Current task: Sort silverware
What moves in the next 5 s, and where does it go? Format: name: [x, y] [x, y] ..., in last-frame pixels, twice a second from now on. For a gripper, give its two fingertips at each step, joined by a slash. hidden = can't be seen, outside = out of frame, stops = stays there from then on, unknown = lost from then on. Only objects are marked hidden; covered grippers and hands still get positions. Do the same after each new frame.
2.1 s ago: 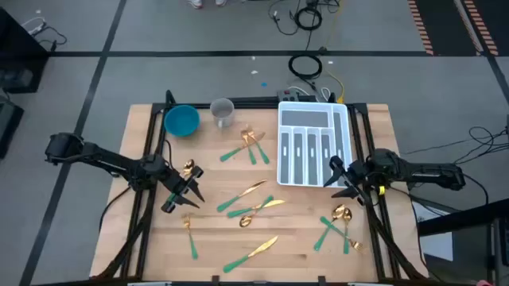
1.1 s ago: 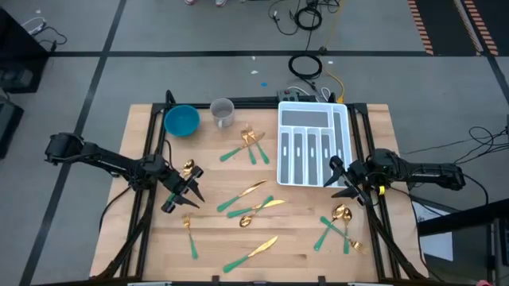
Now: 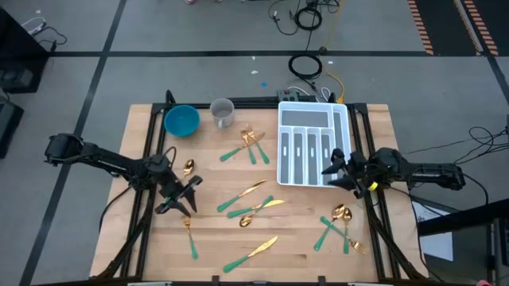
robot's left gripper: [196, 215]/[190, 219] [205, 206]/[200, 212] [216, 176]/[214, 183] [216, 164]/[215, 172] [212, 163]/[210, 172] [207, 162]/[204, 170] [200, 124]/[199, 131] [208, 142]/[210, 146] [196, 150]/[200, 154] [200, 153]/[205, 157] [204, 160]/[208, 164]
robot's right gripper: [327, 181]/[322, 172] [333, 148]/[330, 141] [331, 137]/[332, 132] [342, 133]/[342, 126] [348, 131]/[347, 124] [356, 129]/[353, 121] [337, 134]/[340, 124] [344, 178]/[346, 169] [333, 204]/[335, 195] [342, 199]/[349, 192] [338, 208]/[350, 199]

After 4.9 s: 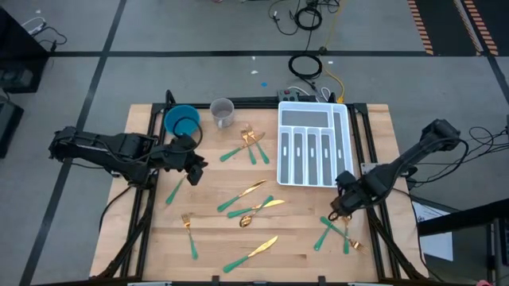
gold spoon with green handle: [330, 226] [330, 226] [328, 221] [325, 216] [323, 211] [326, 190] [329, 169] [328, 148] [330, 154] [328, 162] [327, 158]
robot's right gripper: [340, 205]/[353, 196] [335, 212]/[345, 202] [338, 212]/[341, 208] [335, 211]/[335, 211] [336, 193]/[336, 193] [348, 139]/[348, 139] [340, 136]/[340, 135] [329, 123]/[329, 123] [332, 132]/[332, 132] [330, 142]/[330, 142] [328, 136]/[328, 134]

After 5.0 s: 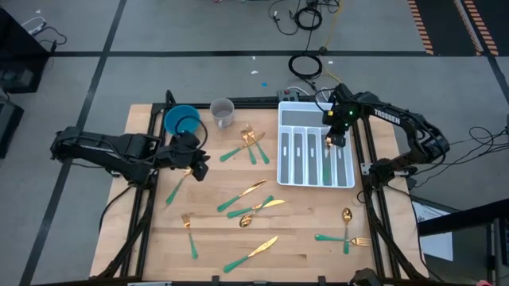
robot's left gripper: [206, 153]/[210, 157] [208, 154]/[212, 159] [210, 154]/[214, 159] [209, 153]/[213, 158] [208, 153]/[212, 157] [205, 151]/[208, 156] [204, 147]/[208, 151] stops
robot's right gripper: [328, 136]/[328, 134] [327, 137]/[328, 133] [327, 138]/[327, 133] [323, 187]/[326, 181] [263, 153]/[267, 145] [251, 125]/[255, 117] [256, 119]/[254, 110] [252, 119]/[249, 110] [255, 128]/[258, 120] [253, 141]/[257, 133] [255, 143]/[260, 136]

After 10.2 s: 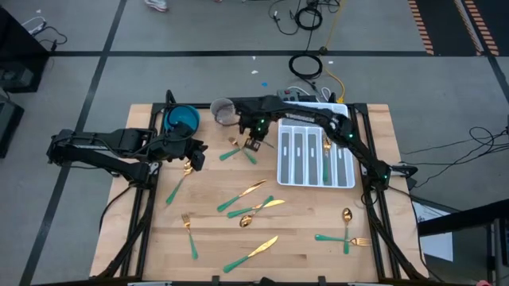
gold fork with green handle: [258, 139] [287, 97] [318, 88] [320, 110] [316, 137] [316, 146] [315, 152] [315, 157] stops
robot's right gripper: [256, 138]/[256, 138] [283, 99]/[283, 99] [324, 87]/[324, 87] [313, 120]/[313, 120] [314, 141]/[314, 141] [315, 149]/[315, 149] [313, 154]/[313, 154] [313, 160]/[313, 160] [312, 159]/[314, 160] [309, 152]/[311, 153] [310, 123]/[312, 122]

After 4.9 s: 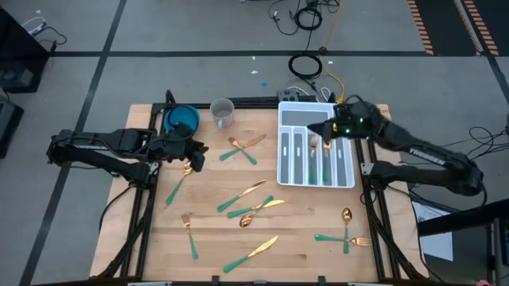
gold fork with green handle: [243, 150] [243, 150] [243, 150] [243, 150] [243, 150] [243, 150] [244, 150] [247, 144] [252, 129] [254, 122] [279, 121]
robot's left gripper: [205, 144]/[209, 148] [213, 144]/[216, 148] [210, 146]/[214, 150] [207, 150]/[211, 154] [200, 159]/[204, 163] [194, 153]/[198, 157] [194, 151]/[198, 155] [193, 149]/[198, 153] [194, 149]/[198, 153] [205, 138]/[209, 142] [225, 127]/[225, 133]
robot's right gripper: [307, 126]/[309, 125] [281, 124]/[284, 120] [248, 138]/[250, 134] [237, 142]/[240, 137] [233, 144]/[237, 136] [234, 146]/[238, 139] [239, 144]/[240, 143] [239, 141]/[239, 141] [242, 121]/[242, 121] [248, 113]/[248, 113] [291, 111]/[291, 111]

